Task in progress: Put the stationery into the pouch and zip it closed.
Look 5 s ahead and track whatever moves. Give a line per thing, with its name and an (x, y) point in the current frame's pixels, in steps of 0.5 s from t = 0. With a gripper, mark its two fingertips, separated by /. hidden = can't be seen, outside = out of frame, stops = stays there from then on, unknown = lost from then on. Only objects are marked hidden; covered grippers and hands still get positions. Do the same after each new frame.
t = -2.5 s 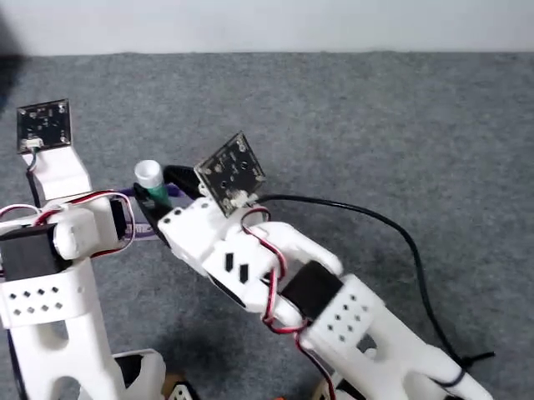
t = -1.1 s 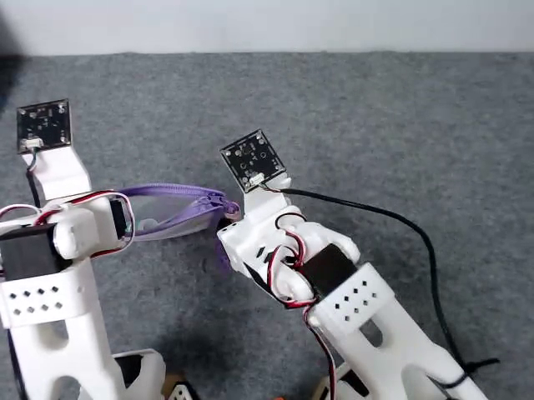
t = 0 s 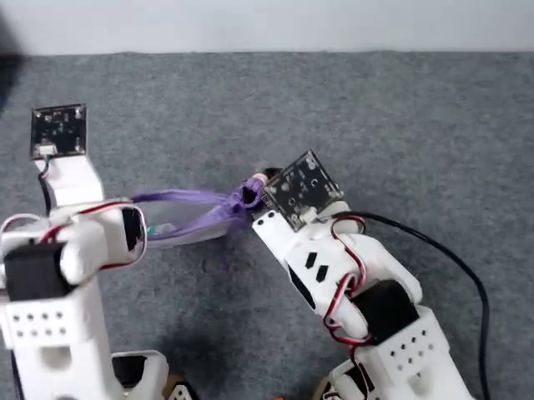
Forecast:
purple-edged mesh zip pouch: (178, 218) (203, 220) (216, 212) (213, 178) (224, 158) (213, 150) (215, 177) (213, 204) (209, 208) (205, 203) (220, 233)
green and white glue stick: (160, 230) (201, 242) (217, 243) (215, 218) (227, 208) (214, 193) (203, 202) (221, 235) hidden hidden hidden
left gripper: (105, 215)/(117, 215) (92, 217)/(146, 214) (83, 224)/(148, 219) (85, 223)/(140, 219) (68, 227)/(127, 222) (119, 227)/(172, 235) (92, 177)/(136, 168) (105, 188)/(153, 186) (109, 211)/(163, 216) (150, 227)/(195, 237) (153, 204)/(196, 211)
right gripper: (244, 188)/(265, 171) (249, 172)/(270, 149) (245, 150)/(267, 126) (225, 101)/(249, 75) (225, 83)/(249, 53) (216, 64)/(238, 34) (218, 104)/(234, 90) (209, 138)/(226, 123) (201, 140)/(218, 125) (205, 140)/(223, 124) (221, 188)/(239, 170)

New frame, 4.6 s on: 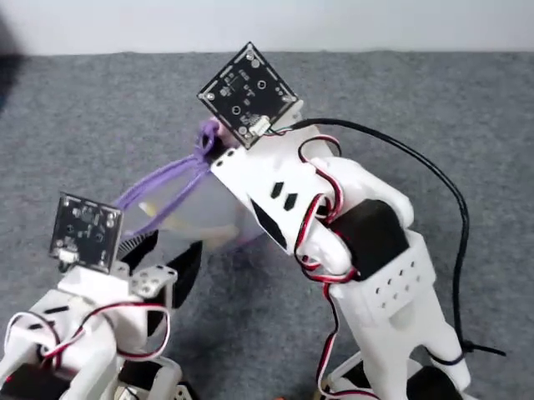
purple-edged mesh zip pouch: (204, 202) (224, 241) (216, 253) (208, 252) (206, 250) (203, 247) (199, 243) (194, 239) (186, 238) (189, 224) (210, 191)
left gripper: (158, 230)/(201, 241) (151, 198)/(194, 204) (129, 211)/(187, 221) (138, 225)/(199, 242) (165, 227)/(213, 241) (168, 224)/(201, 231) (167, 219)/(194, 224) (167, 214)/(186, 218) (161, 217)/(177, 221) (143, 224)/(167, 228) (112, 227)/(159, 233)
right gripper: (206, 140)/(224, 124) (225, 200)/(243, 182) (223, 220)/(242, 203) (214, 217)/(233, 199) (209, 218)/(228, 200) (213, 210)/(232, 193) (225, 185)/(243, 168) (238, 160)/(255, 143) (245, 134)/(261, 118) (256, 116)/(272, 102) (278, 112)/(294, 98)

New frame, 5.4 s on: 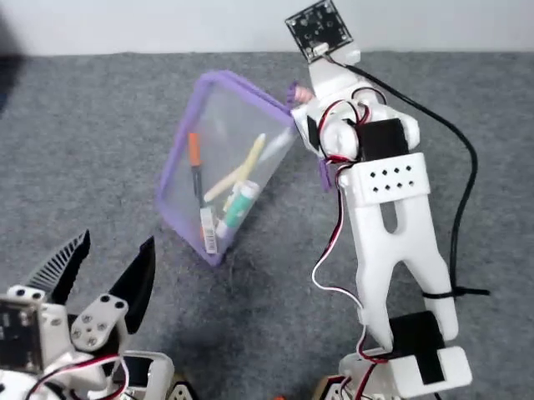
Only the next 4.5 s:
purple-edged mesh zip pouch: (227, 165) (256, 189) (272, 208) stops
green and white glue stick: (238, 208) (251, 229) (266, 242) stops
left gripper: (88, 230)/(153, 236) (104, 249)/(163, 254) (116, 251)/(170, 252) (130, 247)/(179, 246) (151, 234)/(193, 235) (163, 249)/(201, 251) (164, 253)/(203, 255) (164, 265)/(194, 266) (162, 279)/(182, 279) (162, 288)/(175, 288)
right gripper: (295, 108)/(311, 95) (327, 174)/(344, 165) (344, 227)/(371, 218) (345, 246)/(377, 236) (359, 252)/(381, 244) (355, 269)/(375, 263) (353, 286)/(370, 281) (353, 290)/(369, 286) stops

